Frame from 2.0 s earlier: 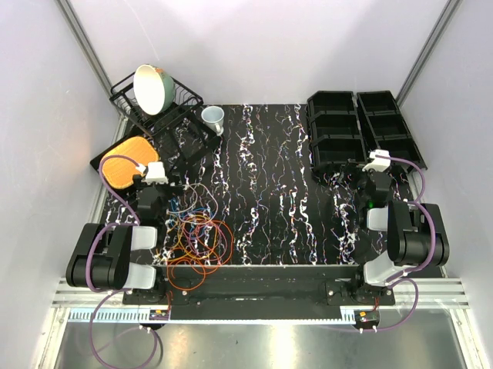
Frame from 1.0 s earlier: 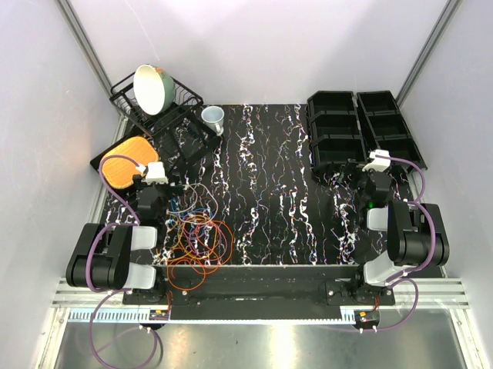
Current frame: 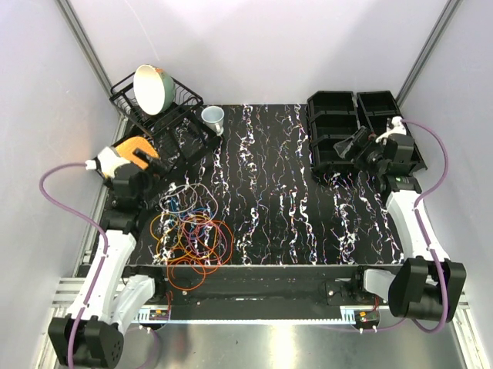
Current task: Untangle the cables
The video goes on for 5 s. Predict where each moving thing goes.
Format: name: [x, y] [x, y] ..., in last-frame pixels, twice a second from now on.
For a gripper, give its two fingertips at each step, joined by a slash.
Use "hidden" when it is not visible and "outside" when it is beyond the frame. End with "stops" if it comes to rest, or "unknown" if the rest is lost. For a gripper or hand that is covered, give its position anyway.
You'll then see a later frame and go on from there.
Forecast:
white cable: [190, 203] [190, 203] [190, 203] [190, 203] [190, 203] [190, 203] [190, 203] [191, 198] [207, 160] [232, 177] [240, 143]
left gripper: [137, 151]/[169, 172] [151, 181]/[175, 203] [162, 173]/[180, 198] [175, 189]/[190, 215] [186, 188]/[196, 208] [188, 189]/[196, 206] [187, 191]/[194, 207] [186, 189]/[193, 205] [180, 175]/[188, 194] [186, 186]/[192, 206] [191, 178]/[196, 205]
right gripper: [336, 148]/[357, 161] [314, 158]/[337, 176] [253, 187]/[277, 197] [219, 187]/[239, 196] [216, 193]/[236, 202] [214, 194]/[230, 204] [213, 198]/[222, 204] [211, 193]/[214, 195] [216, 134]/[218, 137] [234, 145]/[236, 147] [256, 106]/[257, 108]

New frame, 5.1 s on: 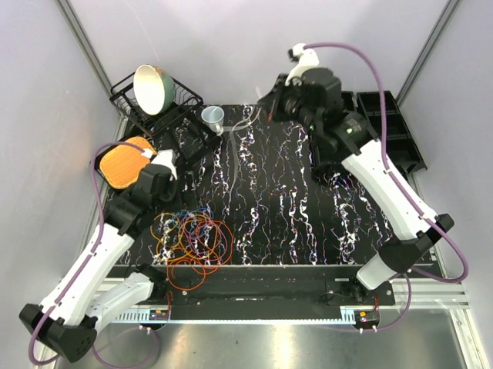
white cable: [240, 140] [309, 103] [325, 121] [344, 123] [344, 144] [339, 158] [338, 153] [336, 150] [336, 149] [340, 152] [342, 154]
right gripper: [258, 101]/[260, 104] [311, 79]/[314, 82] [334, 83]/[336, 85] [347, 89]/[349, 91] [344, 125]/[346, 127] [334, 146]/[336, 148] [328, 138]/[330, 141] [317, 136]/[319, 138] [317, 137]/[320, 139] [333, 142]/[339, 148] [326, 129]/[344, 146]

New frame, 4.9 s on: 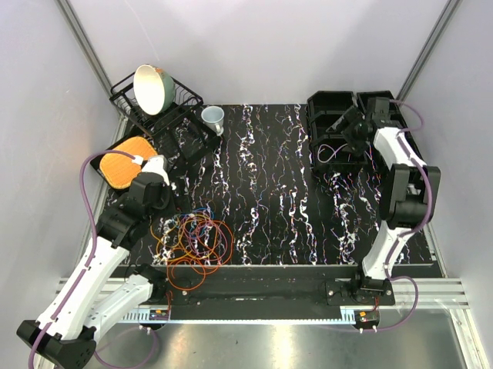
pink cable: [204, 234] [204, 234] [204, 234] [204, 234] [204, 234] [203, 228] [194, 164] [204, 226] [209, 229] stops
left gripper: [185, 182]/[190, 210] [186, 178]/[191, 206] [186, 205]/[193, 223] [187, 209]/[192, 222] [189, 213]/[192, 220] [188, 211]/[189, 214] [177, 160]/[177, 163] [211, 198]/[211, 200] [227, 201]/[227, 204] [231, 203]/[231, 205] [232, 200]/[232, 203]
right gripper: [327, 130]/[347, 148] [316, 123]/[333, 137] [311, 161]/[328, 175] [310, 165]/[325, 179] [309, 165]/[324, 180] [308, 165]/[323, 180] [301, 159]/[317, 175] [283, 159]/[301, 169] [256, 188]/[265, 191] [241, 201]/[245, 203] [237, 203]/[238, 206]

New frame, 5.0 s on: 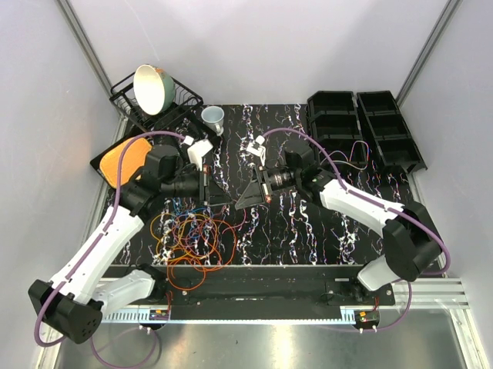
pink cable: [210, 229] [246, 187] [271, 191] [267, 198] [267, 198] [267, 198] [266, 189] [276, 126] [267, 196] [266, 210] [267, 213]
left gripper: [233, 201]/[233, 203] [204, 176]/[219, 193] [203, 183]/[212, 210] [212, 188]/[220, 212] [214, 196]/[221, 211] [217, 206]/[220, 212] [227, 172]/[228, 176] [250, 117]/[250, 120] [262, 179]/[262, 182] [266, 198]/[266, 203] [258, 165]/[261, 193]
right gripper: [235, 205]/[236, 208] [307, 133]/[308, 135] [329, 143]/[330, 145] [311, 162]/[313, 165] [311, 162]/[313, 165] [311, 162]/[313, 165] [313, 156]/[314, 159] [315, 125]/[317, 127] [288, 169]/[290, 171] [271, 189]/[287, 197] [281, 191]/[301, 200]

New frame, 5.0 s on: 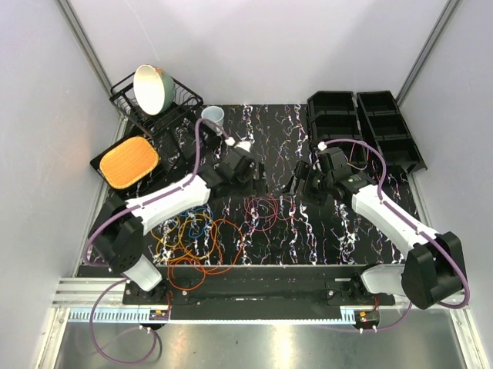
pink cable: [267, 213] [267, 212] [267, 212] [267, 212] [277, 189] [296, 149] [315, 109] [333, 107] [334, 128] [333, 135] [330, 130]
left gripper: [263, 166]/[267, 193] [212, 160]/[215, 188] [198, 175]/[202, 203] [187, 188]/[193, 215] stops
right gripper: [283, 190]/[303, 200] [262, 197]/[282, 203] [249, 198]/[272, 201] [241, 200]/[261, 200] [257, 175]/[266, 176] [279, 132]/[285, 133] [300, 88]/[303, 91] [323, 86]/[325, 89] [322, 95]/[335, 104] [327, 100]/[345, 113] [329, 112]/[346, 124]

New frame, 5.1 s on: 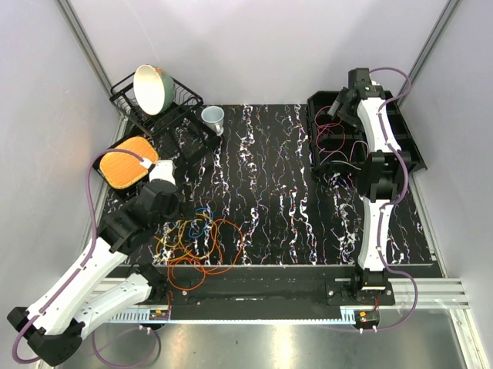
orange cable: [205, 257] [205, 257] [205, 257] [205, 257] [205, 257] [205, 257] [213, 245] [247, 202] [255, 208] [257, 218] [256, 220]
left gripper: [190, 188]/[194, 216] [192, 187]/[196, 215] [194, 189]/[196, 216] [193, 190]/[196, 217] [193, 190]/[196, 217] [193, 190]/[196, 217] [194, 188]/[198, 215] [200, 181]/[207, 204] [204, 181]/[214, 200] [201, 187]/[206, 213] [197, 188]/[200, 217]
right gripper: [329, 113]/[346, 125] [292, 136]/[313, 147] [229, 184]/[249, 193] [211, 207]/[230, 217] [210, 216]/[229, 226] [216, 221]/[230, 226] [224, 208]/[229, 209] [229, 157]/[232, 159] [239, 177]/[244, 180] [241, 184]/[262, 189] [257, 195]/[282, 202]

